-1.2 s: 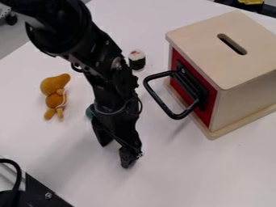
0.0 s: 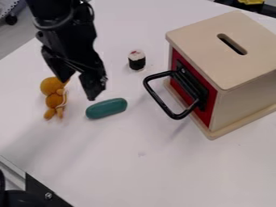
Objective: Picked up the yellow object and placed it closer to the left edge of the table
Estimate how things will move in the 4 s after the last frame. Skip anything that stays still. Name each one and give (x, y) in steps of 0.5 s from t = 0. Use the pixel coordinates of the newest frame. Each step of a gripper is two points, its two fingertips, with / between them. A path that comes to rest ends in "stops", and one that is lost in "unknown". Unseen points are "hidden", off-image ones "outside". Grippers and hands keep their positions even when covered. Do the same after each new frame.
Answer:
yellow-orange plush toy: (55, 94) (55, 94) (56, 94) (59, 93) (55, 88) (56, 60) (68, 38) (76, 44) (77, 49)
black robot gripper: (64, 82)/(91, 100) (40, 80)/(69, 93) (31, 85)/(60, 94) (42, 92)/(65, 99) (41, 88)/(60, 94) (42, 60)/(61, 65) (56, 38)/(73, 42) (62, 44)/(81, 48) (62, 48)/(82, 52)

